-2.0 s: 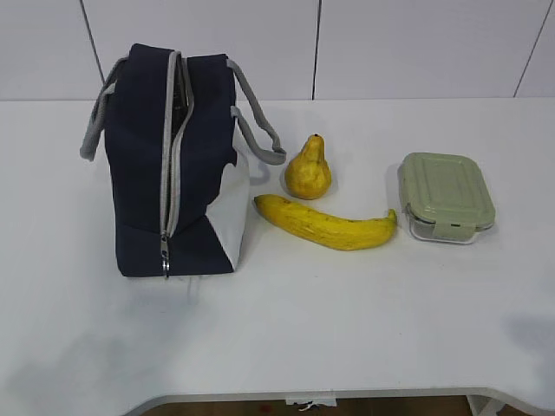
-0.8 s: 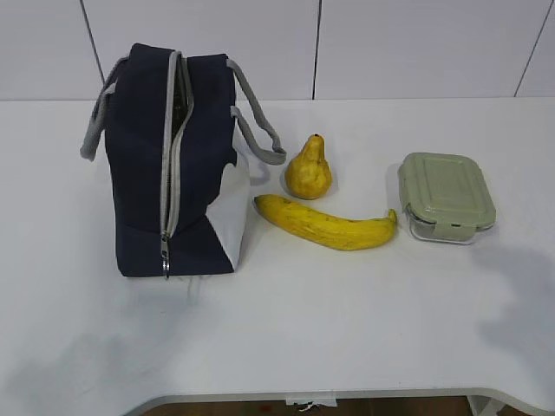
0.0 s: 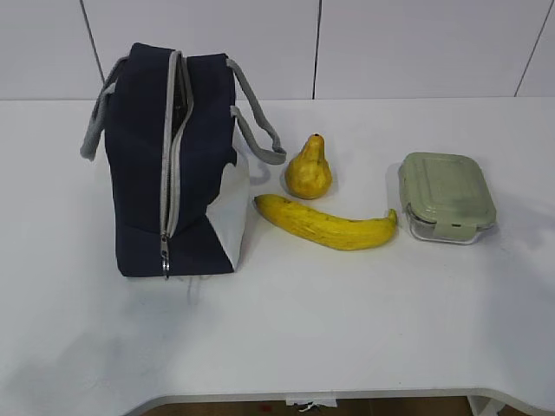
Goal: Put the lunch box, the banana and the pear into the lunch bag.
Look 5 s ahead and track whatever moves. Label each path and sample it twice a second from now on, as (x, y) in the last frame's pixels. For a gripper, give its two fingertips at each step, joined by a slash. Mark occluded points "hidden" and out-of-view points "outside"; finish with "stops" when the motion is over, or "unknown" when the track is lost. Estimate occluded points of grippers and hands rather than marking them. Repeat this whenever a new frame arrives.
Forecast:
robot's right gripper: outside outside outside outside (547, 166)/outside (510, 182)/(527, 211) (471, 185)/(487, 212) (457, 185)/(473, 211) (459, 187)/(469, 204) (459, 188)/(469, 205) (471, 179)/(483, 198)

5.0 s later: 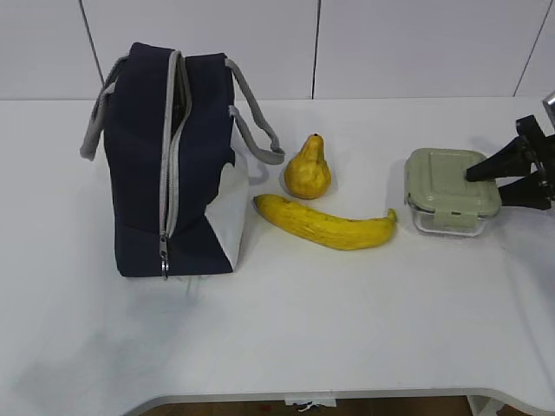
navy lunch bag: (176, 162) (176, 162) (176, 162) (177, 162) (177, 162) (178, 162) (178, 163) (183, 165) (187, 167) (183, 169) (180, 171)
lunch box with green lid: (452, 192) (465, 138) (439, 87) (379, 66) (314, 55) (249, 44) (211, 65) (205, 95) (214, 127) (194, 150) (182, 169)
robot's left gripper: outside outside outside outside (36, 133)/(66, 121) (107, 108)/(131, 95) (130, 120)/(131, 120) (131, 125)/(132, 124) stops
robot's right gripper: (471, 179)/(483, 198) (488, 123)/(501, 144) (465, 63)/(478, 89) (398, 38)/(410, 66) (346, 3)/(359, 35) (276, 15)/(289, 46) (226, 30)/(242, 58) (234, 96)/(251, 115) (216, 120)/(235, 135) (203, 133)/(221, 148) (193, 173)/(211, 187)

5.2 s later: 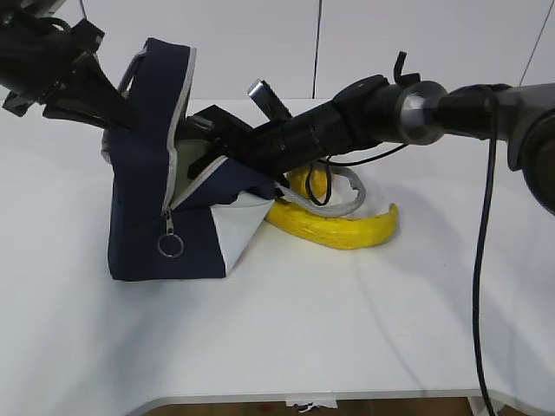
lunch box with green lid: (179, 176) (178, 180) (180, 184) (178, 186) (174, 187) (171, 188) stops
yellow banana: (327, 226) (326, 226) (326, 226) (326, 226) (326, 226) (326, 226) (330, 224) (333, 223) (329, 187) (363, 136) (393, 87)
robot's left gripper: (135, 125)/(136, 124) (135, 126)/(136, 125) (135, 128)/(136, 127) (129, 133)/(130, 132) (119, 145)/(120, 145) (118, 147)/(119, 146) stops
robot's right gripper: (193, 175)/(211, 189) (182, 163)/(214, 183) (214, 104)/(251, 112) (277, 85)/(317, 80) (338, 191)/(363, 167) (333, 231)/(353, 205) (328, 247)/(347, 222) (336, 246)/(345, 234) (312, 194)/(322, 185) (347, 143)/(358, 131) (389, 101)/(403, 86)

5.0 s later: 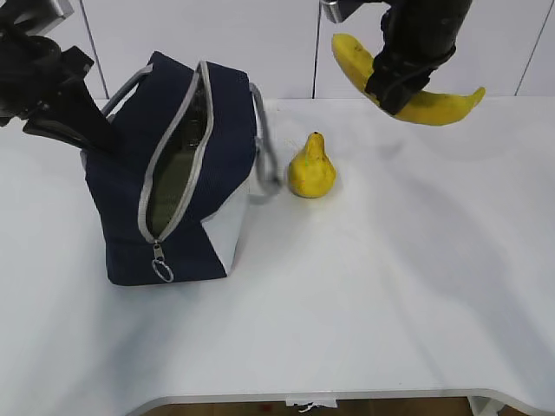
navy lunch bag: (171, 169) (170, 169) (172, 168) (184, 165) (193, 161) (193, 160) (191, 161) stops
lunch box with green lid: (169, 188) (169, 188) (170, 188) (180, 185) (188, 183) (189, 182) (187, 183) stops
yellow banana: (402, 89) (288, 60) (209, 74) (219, 109) (227, 131) (222, 144) (217, 152) stops
robot's left gripper: (116, 149)/(117, 149) (115, 150)/(117, 149) (121, 146)/(122, 145) (131, 137)/(132, 136) (143, 125)/(143, 124) (144, 122)/(145, 121) (140, 127)/(141, 126) stops
robot's right gripper: (389, 105)/(403, 90) (262, 53)/(281, 56) (187, 48)/(206, 64) (186, 78)/(203, 93) (211, 118)/(228, 127) (187, 123)/(227, 141) (236, 83)/(278, 86) (306, 86)/(347, 79) (302, 131)/(338, 124) (297, 137)/(332, 131) (301, 149)/(327, 145)

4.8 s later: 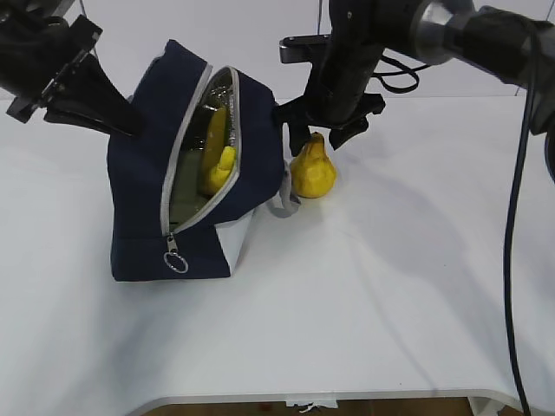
navy lunch bag: (188, 164) (188, 164) (188, 163) (185, 165) (185, 165) (185, 164) (184, 164) (183, 165) (192, 164) (255, 158) (308, 155)
yellow pear: (312, 168) (313, 167) (325, 143) (289, 96) (240, 91) (204, 123) (179, 161) (178, 156) (176, 156) hidden hidden
robot's left gripper: (139, 131)/(140, 130) (139, 131)/(140, 130) (139, 131)/(140, 130) (136, 134)/(137, 133) (134, 136)/(135, 136) (132, 131)/(133, 131) (132, 132)/(133, 131) (130, 134)/(131, 133) (129, 135)/(130, 135) (179, 94)/(180, 93) (260, 107)/(261, 106)
robot's right gripper: (297, 149)/(331, 144) (306, 148)/(322, 145) (317, 134)/(332, 131) (302, 50)/(318, 50) (233, 57)/(248, 62) (203, 80)/(218, 86) (206, 91)/(246, 97) (253, 115)/(291, 112) (258, 137)/(264, 137) (311, 78)/(312, 78) (342, 67)/(342, 66)

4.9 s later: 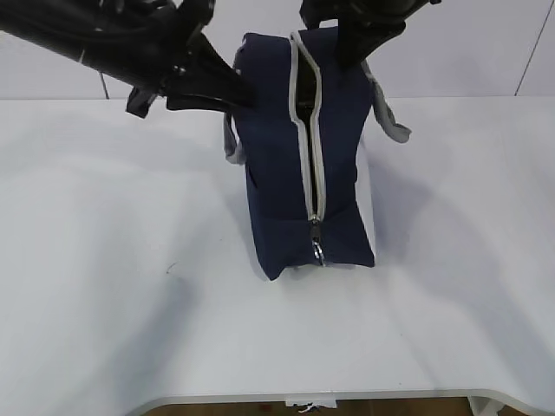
navy lunch bag: (307, 153) (311, 168) stops
robot's left gripper: (252, 102)/(253, 100) (262, 121)/(280, 104) (201, 117)/(225, 102) (99, 103)/(127, 106) (90, 90)/(118, 93) (102, 90)/(128, 92) (106, 90)/(131, 91) (112, 90)/(137, 90) stops
robot's right gripper: (343, 63)/(343, 63) (322, 74)/(356, 67) (348, 30)/(391, 22) (383, 41)/(428, 31) (373, 62)/(417, 50) (349, 173)/(388, 153) (348, 278)/(381, 253) (317, 307)/(347, 284) (292, 295)/(320, 271) (283, 303)/(310, 276) (292, 290)/(313, 273)

